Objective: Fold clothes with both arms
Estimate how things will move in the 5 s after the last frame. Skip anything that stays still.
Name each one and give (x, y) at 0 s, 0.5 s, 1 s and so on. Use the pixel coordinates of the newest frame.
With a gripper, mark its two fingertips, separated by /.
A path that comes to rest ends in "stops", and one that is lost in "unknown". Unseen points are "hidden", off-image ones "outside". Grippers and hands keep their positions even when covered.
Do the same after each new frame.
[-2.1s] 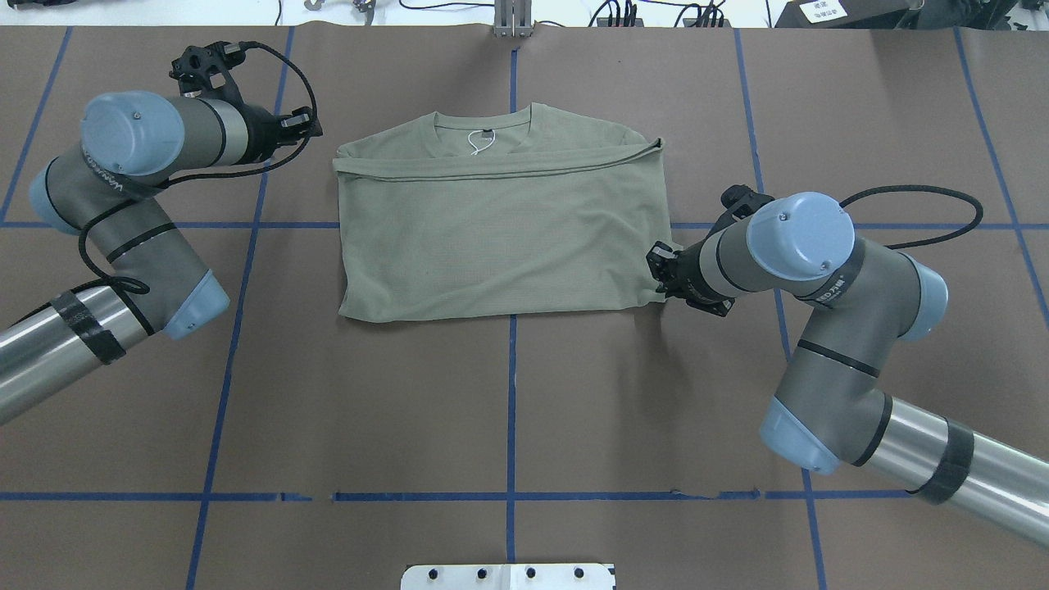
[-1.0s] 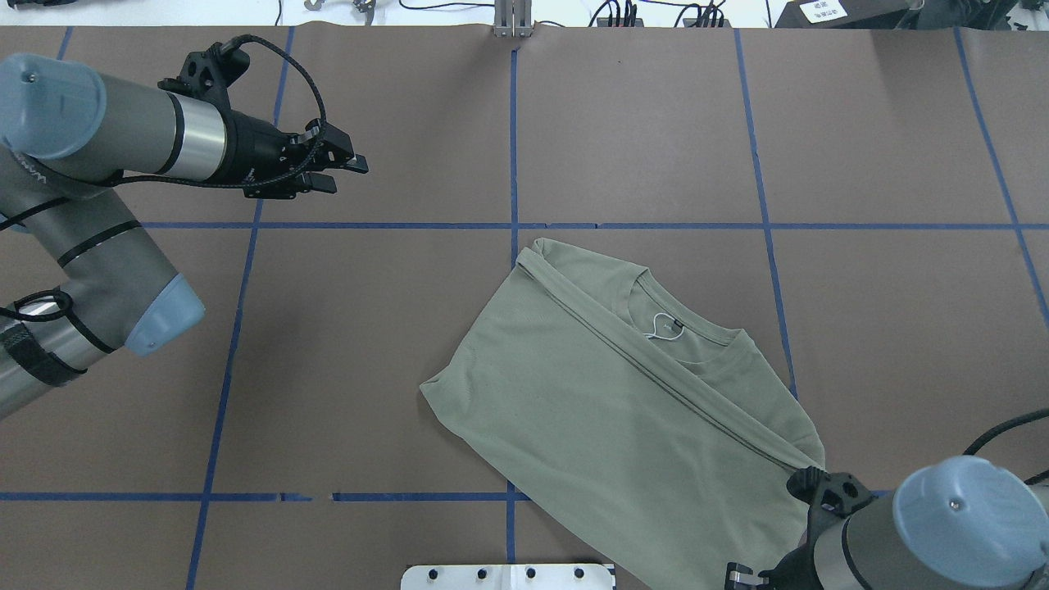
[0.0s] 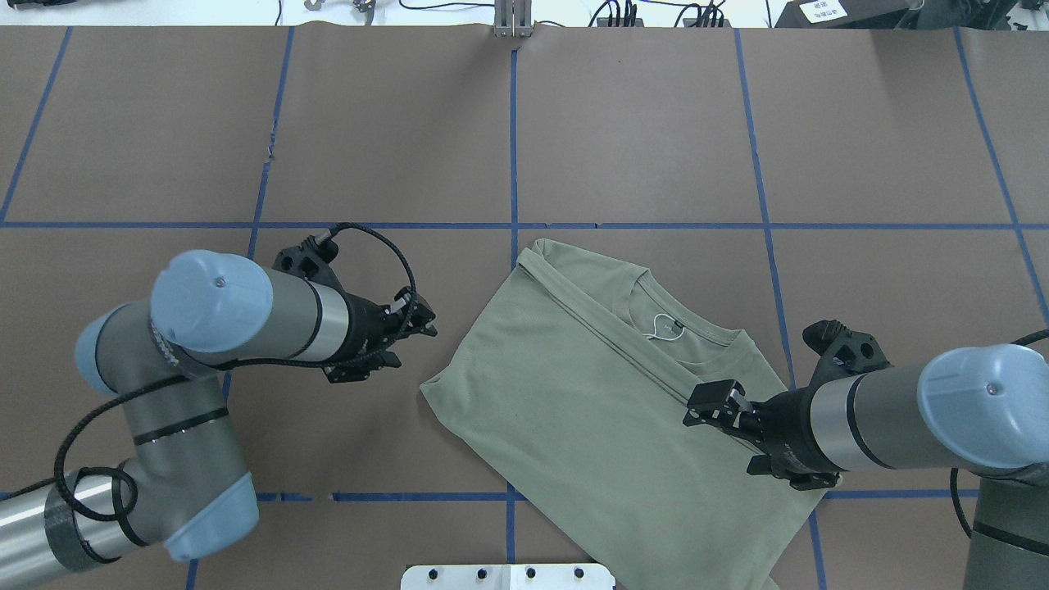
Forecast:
olive green T-shirt: (631, 420) (631, 420) (631, 420) (631, 419) (622, 410) (563, 358) (504, 306) (468, 275) stops
robot's left gripper: (398, 358)/(431, 330) (418, 412)/(452, 387) (418, 416)/(449, 395) (423, 397)/(440, 386) (425, 371)/(425, 370) (376, 272)/(376, 272) (346, 154)/(346, 154) (376, 106)/(377, 105) (336, 132)/(359, 124) (304, 148)/(328, 139) (295, 157)/(318, 148)
robot's right gripper: (688, 421)/(747, 465) (689, 412)/(747, 456) (690, 412)/(747, 456) (690, 412)/(748, 456) (692, 412)/(749, 456) (693, 404)/(750, 448) (701, 376)/(756, 422) (671, 314)/(720, 361) (597, 278)/(649, 317) (532, 315)/(595, 324) (504, 360)/(566, 356)

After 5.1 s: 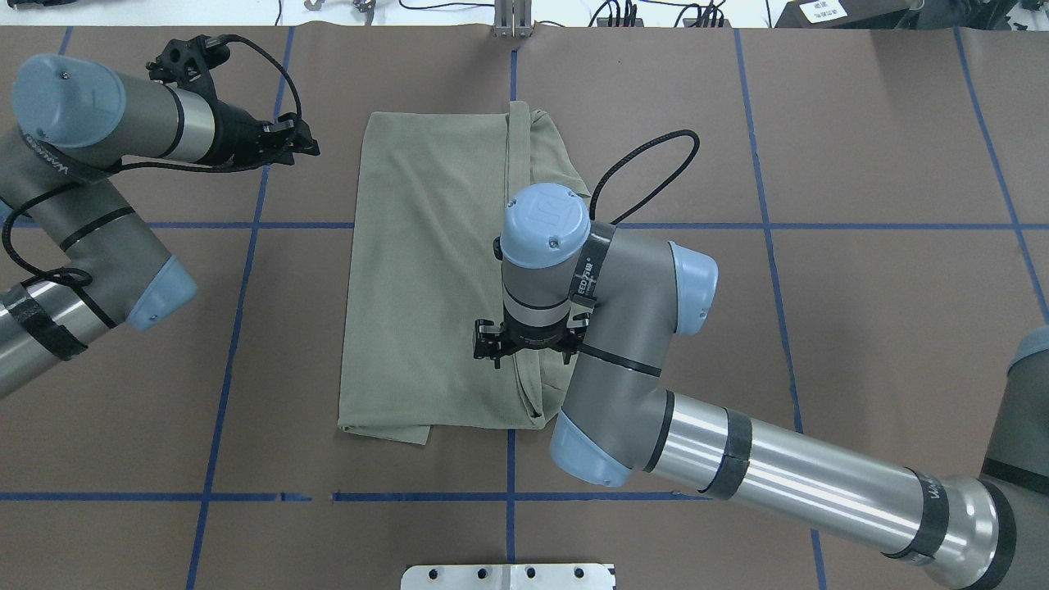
robot's right gripper: (501, 363)/(563, 359) (505, 380)/(567, 374) (531, 391)/(593, 385) (630, 403)/(693, 390) (602, 380)/(666, 363) (526, 335)/(587, 317) (518, 340)/(576, 321) (536, 345)/(592, 326) (616, 334)/(673, 313) (614, 294)/(671, 272) (517, 237)/(572, 220)

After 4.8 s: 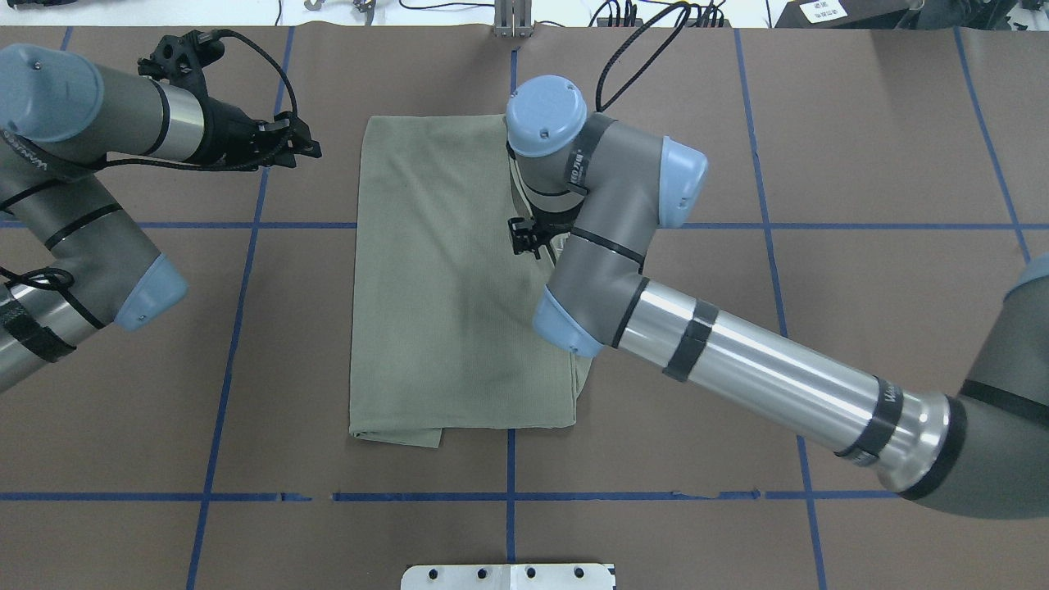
robot's right gripper: (543, 255)/(599, 238) (513, 227)/(566, 211) (567, 189)/(619, 172) (571, 169)/(627, 160) (544, 247)/(602, 259) (546, 341)/(599, 374) (553, 386)/(594, 417) (560, 380)/(599, 409) (557, 379)/(593, 407) (549, 378)/(584, 406) (554, 385)/(576, 402)

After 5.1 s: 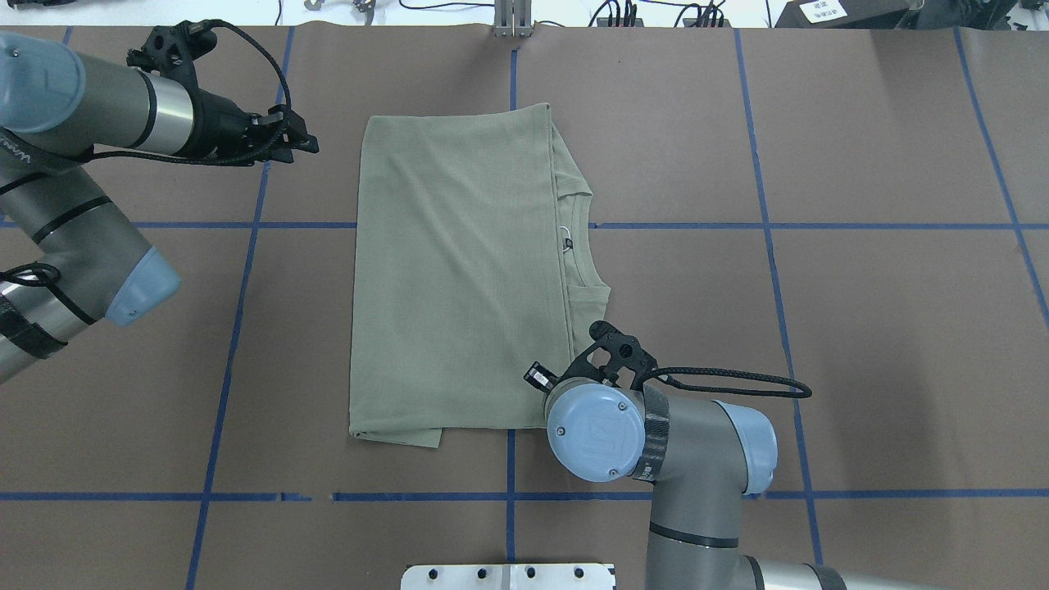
olive green T-shirt: (470, 275) (472, 278) (479, 290) (480, 293) (481, 296) (482, 297) (482, 297) (486, 309) (493, 327) (499, 345) (501, 345)
robot's left gripper: (293, 156)/(317, 146) (291, 157)/(314, 148) (303, 221)/(325, 205) (335, 366)/(360, 347) (342, 417)/(369, 398) (348, 447)/(376, 429) (353, 451)/(379, 435) (361, 450)/(375, 441) (370, 445)/(371, 444) (392, 479)/(393, 478) (406, 505)/(407, 504)
robot's right gripper: (558, 389)/(572, 400) (563, 395)/(567, 398) (571, 406)/(575, 409) (573, 413)/(576, 416) (573, 414)/(576, 417) (572, 415)/(576, 417) (572, 415)/(576, 417) (572, 414)/(576, 417) (572, 414)/(575, 417) (591, 446)/(595, 448) (604, 451)/(608, 454)

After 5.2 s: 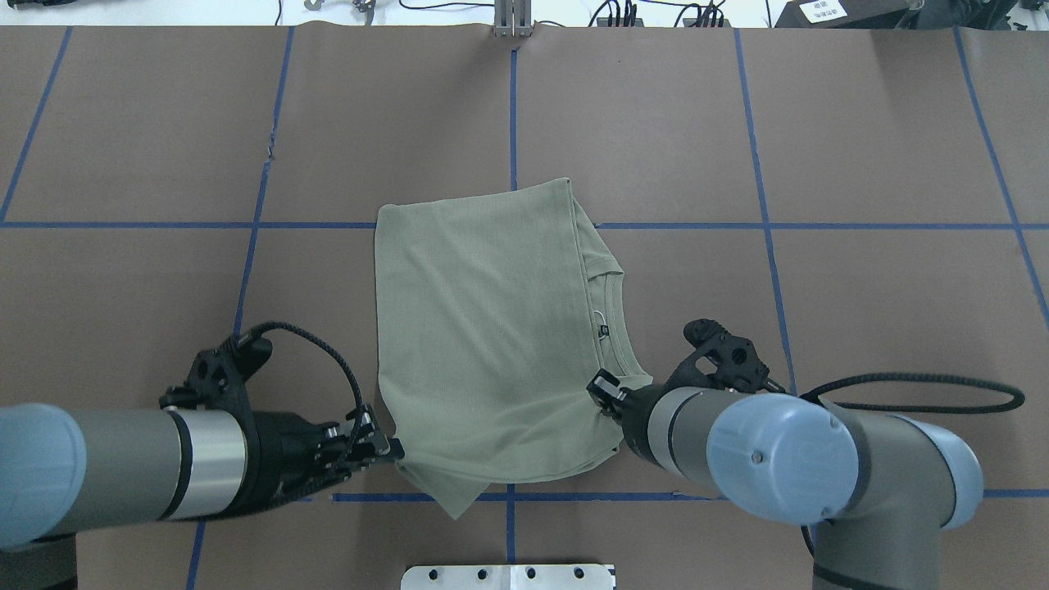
olive green T-shirt: (500, 341) (503, 296) (501, 284) stops
robot's left gripper: (399, 447)/(400, 446) (392, 307)/(393, 306) (380, 255)/(381, 255) (379, 235)/(380, 234) (359, 182)/(372, 176) (337, 157)/(361, 147) (330, 140)/(354, 128) (319, 125)/(343, 113) (318, 122)/(342, 109) (320, 120)/(344, 107) (368, 161)/(387, 150)
robot's right gripper: (607, 406)/(611, 409) (588, 277)/(591, 280) (561, 221)/(564, 224) (558, 214)/(562, 218) (564, 171)/(597, 195) (572, 129)/(619, 161) (537, 164)/(581, 194) (515, 242)/(519, 244) (528, 241)/(528, 241) (577, 169)/(577, 169) (626, 129)/(626, 129)

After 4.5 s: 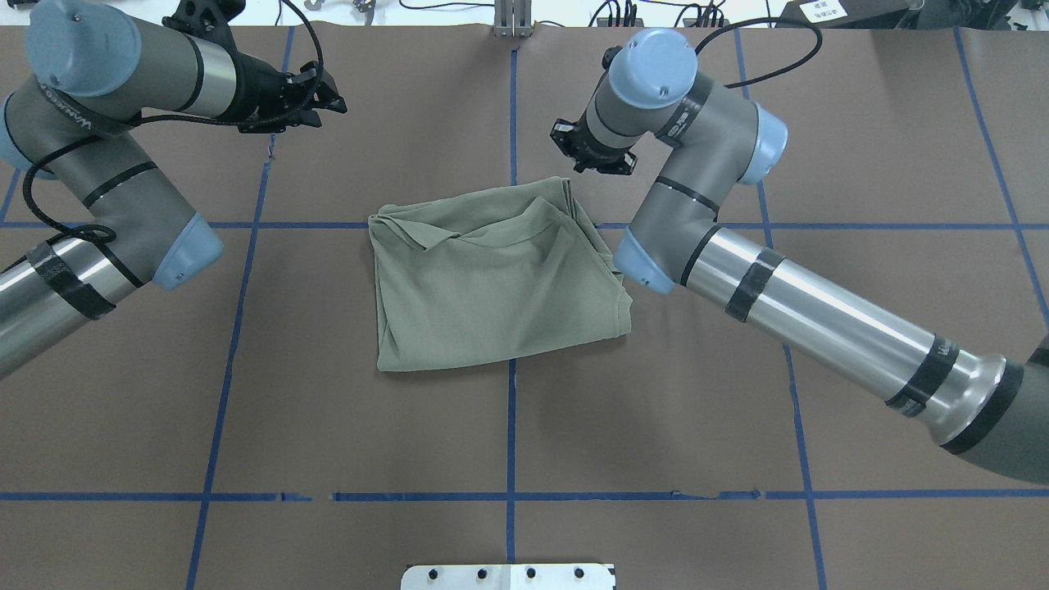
robot's left gripper: (321, 120)/(345, 107) (374, 166)/(391, 156) (432, 226)/(433, 226) (461, 261)/(461, 261) (473, 257)/(474, 257) (460, 189)/(460, 189) (455, 112)/(455, 112) (431, 156)/(432, 155) (445, 253)/(445, 253) (444, 283)/(444, 283) (431, 264)/(432, 264)
robot's right gripper: (581, 165)/(581, 165) (631, 128)/(631, 128) (692, 132)/(703, 137) (694, 126)/(741, 146) (693, 124)/(745, 146) (694, 124)/(746, 146) (693, 124)/(745, 146) (704, 119)/(756, 143) stops

